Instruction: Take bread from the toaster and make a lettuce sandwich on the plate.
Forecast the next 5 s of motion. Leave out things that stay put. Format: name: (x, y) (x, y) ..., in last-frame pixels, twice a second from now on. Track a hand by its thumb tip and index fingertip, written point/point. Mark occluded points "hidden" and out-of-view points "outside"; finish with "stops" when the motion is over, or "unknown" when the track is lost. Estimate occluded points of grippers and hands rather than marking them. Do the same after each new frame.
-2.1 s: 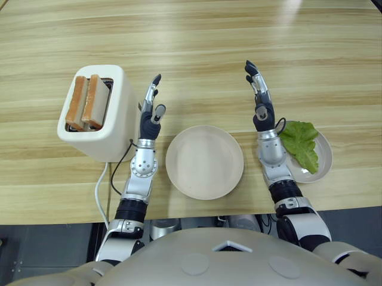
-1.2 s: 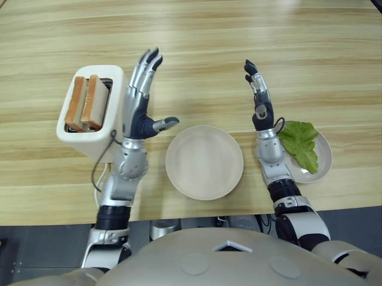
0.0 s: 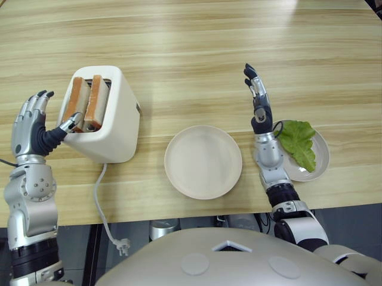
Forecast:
slice of white bread: (79, 105) (78, 105) (70, 100) (119, 100) (168, 100) (205, 149) (202, 155) (209, 161) (205, 161) stops
left robot hand: (81, 114)/(53, 92) (82, 121)/(66, 101) (70, 106)/(61, 93) (112, 98)/(108, 83) (154, 90)/(155, 73) (197, 135)/(199, 125) (198, 144)/(199, 134) (199, 151)/(198, 123) (187, 134)/(178, 102) (189, 136)/(181, 105) (192, 138)/(185, 109)
right robot hand: (260, 111)/(246, 67) (257, 112)/(245, 68) (257, 113)/(245, 69) (279, 106)/(276, 55) (300, 100)/(307, 41) (319, 102)/(334, 44) (324, 103)/(341, 45) (319, 105)/(337, 47) (312, 107)/(328, 54) (297, 137)/(308, 93) (284, 160)/(292, 124)

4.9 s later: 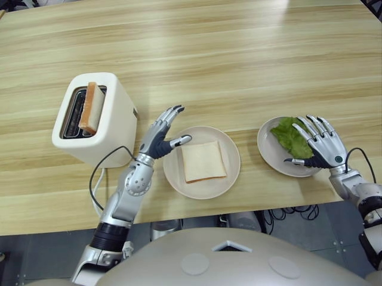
green lettuce leaf: (294, 139) (294, 139) (294, 139) (294, 139) (294, 139) (295, 136) (298, 129) (298, 111) (244, 118) (209, 125) (187, 132)
left robot hand: (191, 138)/(184, 108) (194, 141)/(189, 112) (196, 143)/(191, 114) (196, 142)/(192, 113) (198, 143)/(193, 115) (199, 144)/(194, 116) (199, 143)/(195, 115) (195, 138)/(192, 110) (181, 128)/(177, 99) (173, 122)/(169, 93) (170, 121)/(166, 91)
right robot hand: (285, 160)/(292, 124) (283, 159)/(291, 125) (283, 158)/(292, 125) (284, 153)/(292, 127) (282, 152)/(289, 129) (286, 148)/(288, 135) (294, 142)/(293, 133) (294, 121)/(294, 114) (250, 120)/(248, 114) (218, 123)/(215, 116) (195, 128)/(189, 120)

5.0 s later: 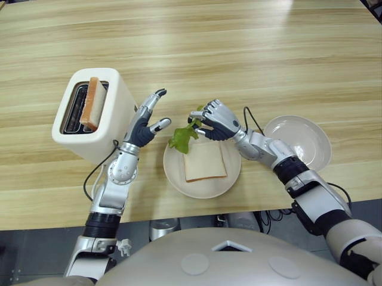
slice of white bread: (94, 105) (94, 105) (94, 105) (94, 105) (94, 105) (94, 105) (94, 105) (93, 104) (91, 102) (99, 101) (144, 104)
green lettuce leaf: (187, 132) (192, 144) (191, 155) (197, 154) stops
left robot hand: (170, 121)/(166, 91) (175, 124)/(171, 95) (177, 126)/(173, 96) (177, 126)/(173, 97) (177, 126)/(173, 97) (175, 126)/(171, 98) (155, 115)/(136, 69) (130, 109)/(104, 63) (109, 111)/(89, 85) (100, 112)/(86, 101) (138, 111)/(126, 99)
right robot hand: (195, 128)/(189, 120) (200, 142)/(195, 137) (204, 156)/(198, 152) (214, 156)/(208, 151) (213, 160)/(205, 147) (217, 156)/(209, 134) (224, 148)/(216, 116) (226, 146)/(218, 108) (226, 147)/(217, 106) (226, 148)/(218, 104) (233, 146)/(227, 98)

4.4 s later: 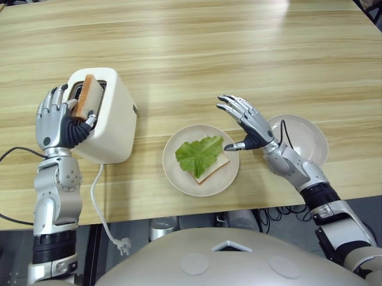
slice of white bread: (204, 159) (204, 160) (205, 160) (205, 160) (205, 160) (205, 160) (204, 161) (203, 163) (202, 168) (205, 173) (208, 176)
slice of white bread: (90, 100) (135, 103) (180, 107) (203, 127) (205, 144) (203, 149) (202, 151) (200, 156) (199, 163) (203, 169) (209, 171)
green lettuce leaf: (198, 155) (198, 155) (199, 156) (199, 156) (199, 156) (199, 156) (200, 157) (199, 159) (197, 164) (200, 169) (205, 171)
matte beige plate: (201, 161) (201, 161) (201, 161) (201, 161) (201, 161) (201, 161) (201, 161) (199, 163) (198, 167) (202, 172) (206, 175)
left robot hand: (92, 112)/(78, 102) (130, 111)/(118, 99) (168, 110)/(158, 97) (189, 124)/(181, 115) (191, 138)/(185, 130) (190, 143)/(184, 135) (191, 144)/(185, 137) (191, 145)/(185, 141) (178, 134)/(175, 121) (177, 127)/(175, 107) (180, 138)/(182, 124)
right robot hand: (225, 148)/(217, 105) (232, 146)/(225, 99) (238, 144)/(233, 93) (241, 157)/(230, 106) (238, 177)/(218, 128) (232, 194)/(205, 148) (227, 203)/(200, 162) (224, 204)/(198, 168) (223, 208)/(197, 174) (218, 196)/(207, 179) (225, 181)/(223, 177)

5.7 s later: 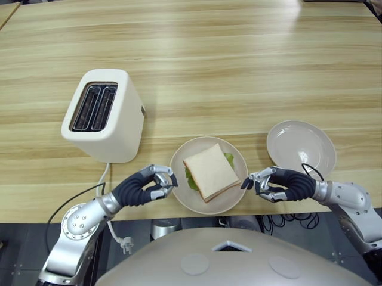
slice of white bread: (209, 176) (209, 176) (209, 176) (209, 176) (209, 176) (209, 176) (209, 174) (209, 165) (209, 155) (209, 143) (210, 123)
slice of white bread: (211, 172) (211, 172) (211, 172) (211, 172) (211, 172) (211, 172) (210, 170) (209, 160) (207, 150) (206, 138) (209, 118)
green lettuce leaf: (207, 172) (207, 172) (207, 172) (207, 172) (207, 172) (207, 172) (206, 170) (205, 161) (203, 152) (203, 140) (205, 121)
matte beige plate: (208, 176) (208, 176) (208, 176) (208, 176) (208, 176) (208, 176) (207, 174) (206, 164) (205, 153) (205, 141) (207, 121)
left robot hand: (169, 190)/(177, 185) (167, 205)/(173, 203) (167, 208)/(172, 205) (167, 207)/(172, 204) (168, 206)/(173, 203) (168, 205)/(173, 202) (169, 202)/(175, 200) (175, 194)/(180, 191) (180, 185)/(185, 182) (185, 174)/(189, 171) (186, 154)/(189, 151)
right robot hand: (261, 194)/(257, 193) (262, 198)/(256, 194) (263, 197)/(258, 194) (263, 196)/(260, 193) (264, 194)/(261, 193) (263, 190)/(261, 188) (262, 186)/(259, 184) (256, 183)/(252, 181) (250, 180)/(245, 178) (243, 175)/(237, 172) (234, 158)/(229, 155)

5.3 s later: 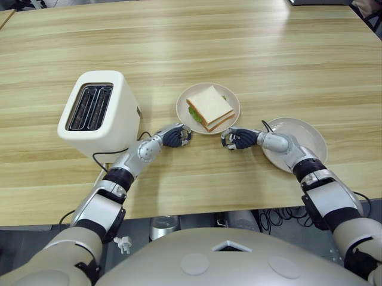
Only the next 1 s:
glossy grey-beige plate: (294, 147) (303, 151) (300, 150)
left robot hand: (186, 142)/(189, 139) (186, 117)/(181, 97) (152, 102)/(153, 70)
right robot hand: (229, 147)/(224, 145) (236, 139)/(221, 122) (292, 95)/(255, 66)

